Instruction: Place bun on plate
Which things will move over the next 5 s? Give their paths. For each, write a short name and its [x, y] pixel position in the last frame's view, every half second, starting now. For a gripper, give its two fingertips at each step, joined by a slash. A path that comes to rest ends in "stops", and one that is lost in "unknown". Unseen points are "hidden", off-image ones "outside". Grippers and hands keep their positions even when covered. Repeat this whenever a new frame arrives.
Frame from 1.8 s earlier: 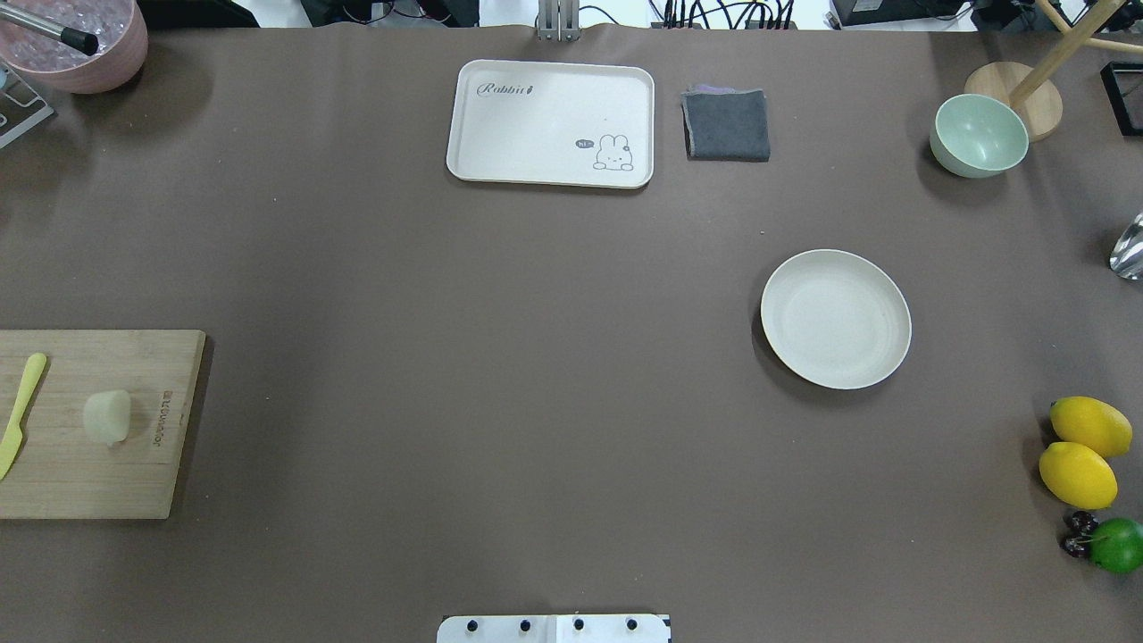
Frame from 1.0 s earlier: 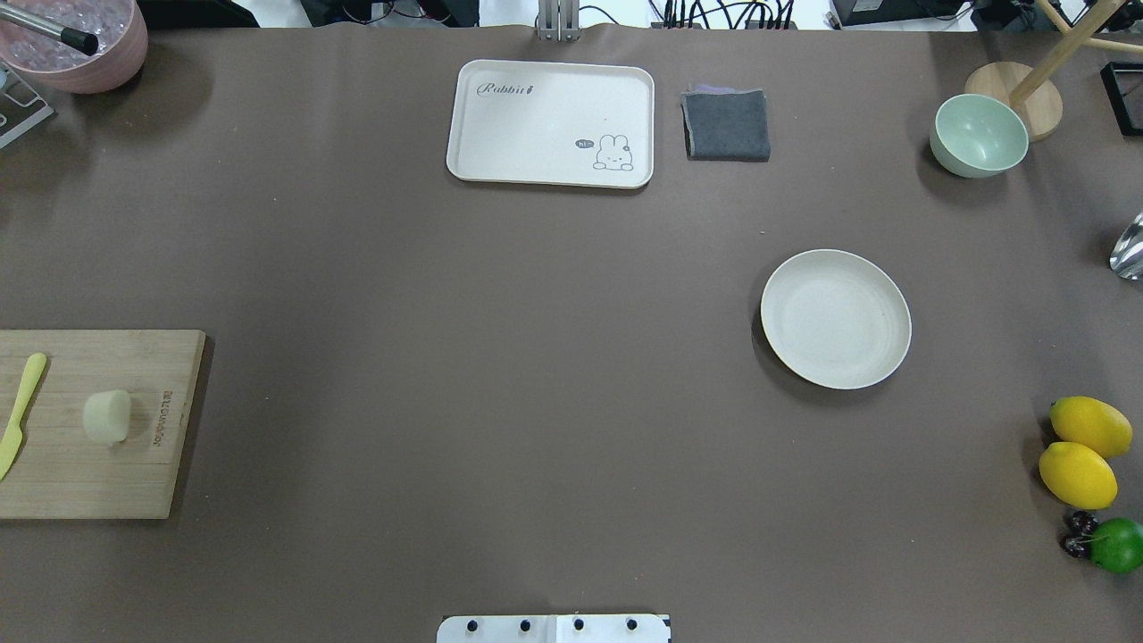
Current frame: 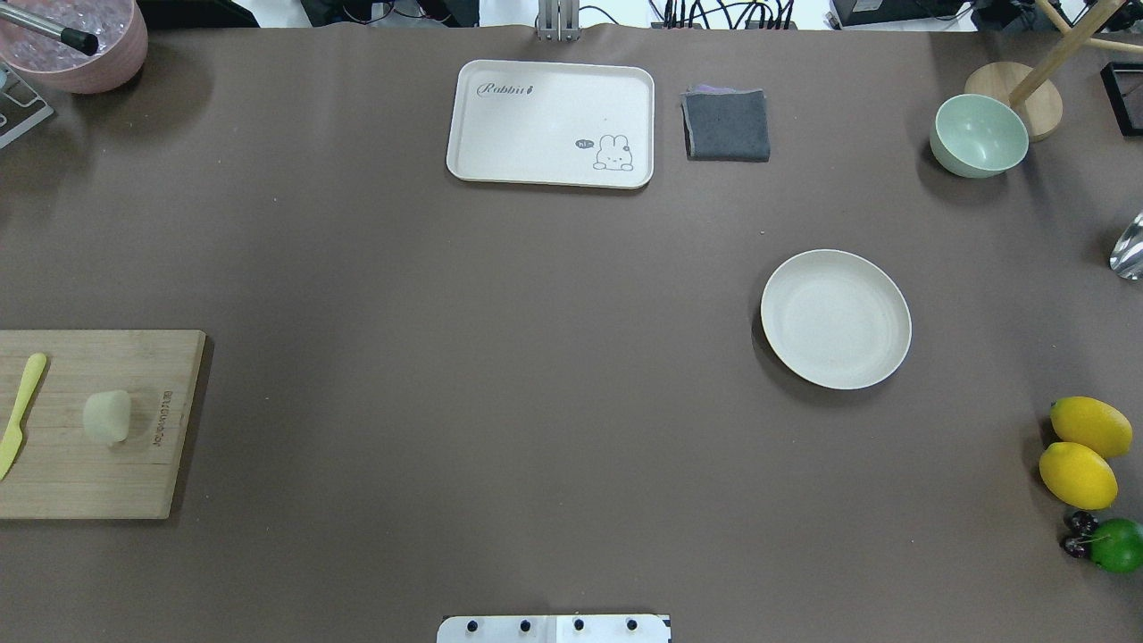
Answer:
round cream plate: [836, 318] [836, 318] [836, 318] [836, 318] [831, 319] [798, 308] [717, 292] [600, 317] [538, 356] [527, 373] [527, 373]
robot's right gripper: outside [1032, 247]/[1102, 247] [902, 283]/[960, 289] [874, 314]/[923, 319] [875, 322]/[906, 325] [867, 312]/[870, 313] [791, 301]/[793, 302] [660, 331]/[662, 333] [595, 387]/[599, 389] [596, 347]/[638, 364] [722, 242]/[793, 262]

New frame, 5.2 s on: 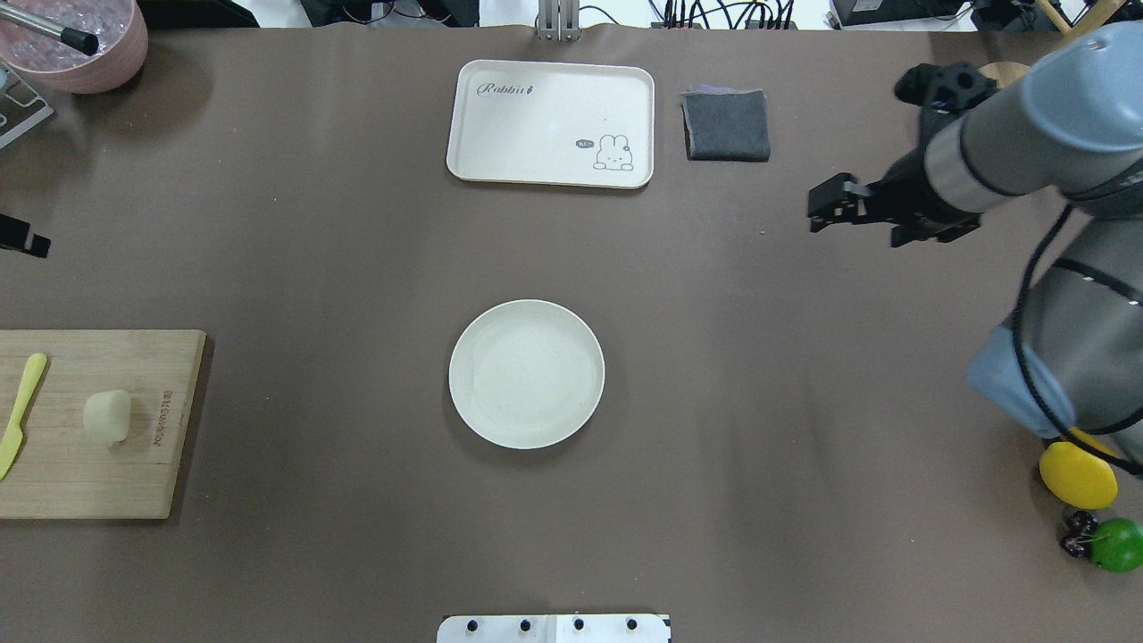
pale steamed bun: [107, 416] [107, 416] [107, 416] [109, 416] [117, 414] [194, 389] [355, 350] [472, 351] [516, 357] stops
robot's left gripper: outside/[26, 241] [20, 347]/[92, 352] [47, 397]/[115, 401] [75, 407]/[121, 411] [95, 410]/[126, 413] [176, 392]/[188, 393] [361, 338]/[372, 337] [494, 346]/[507, 344] [499, 357]/[528, 353] [475, 346]/[534, 338] [316, 270]/[385, 262]
robot's right gripper: [806, 226]/[879, 240] [1061, 226]/[1137, 225] outside outside outside outside outside outside outside outside outside

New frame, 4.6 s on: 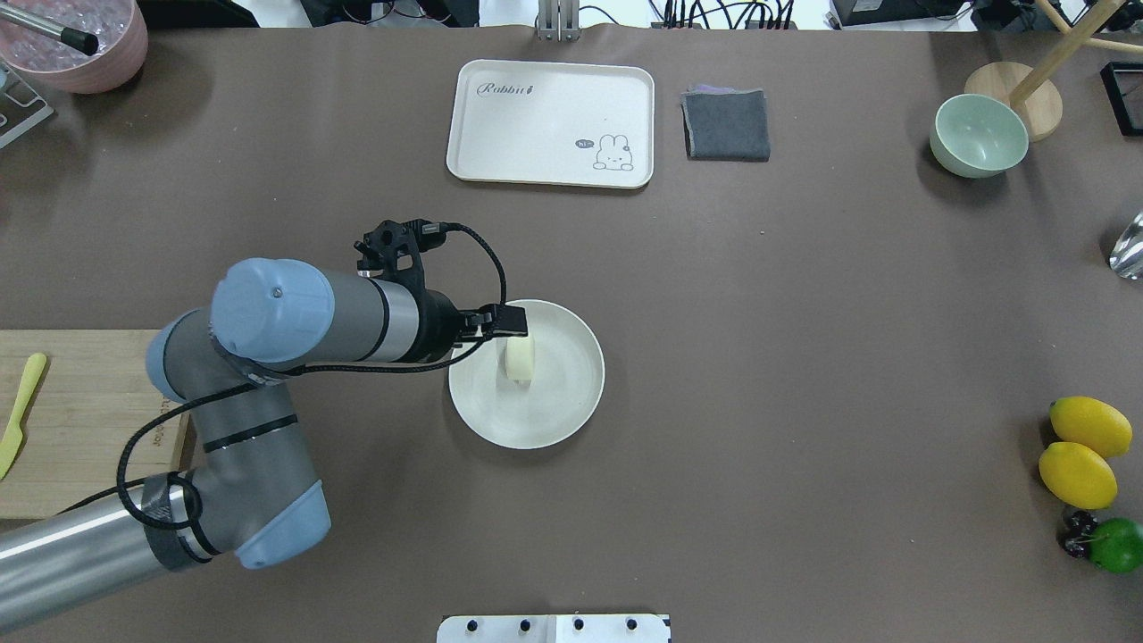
robot's left gripper: [458, 335]/[518, 325] [232, 238]/[303, 235] outside outside outside outside outside outside outside outside outside

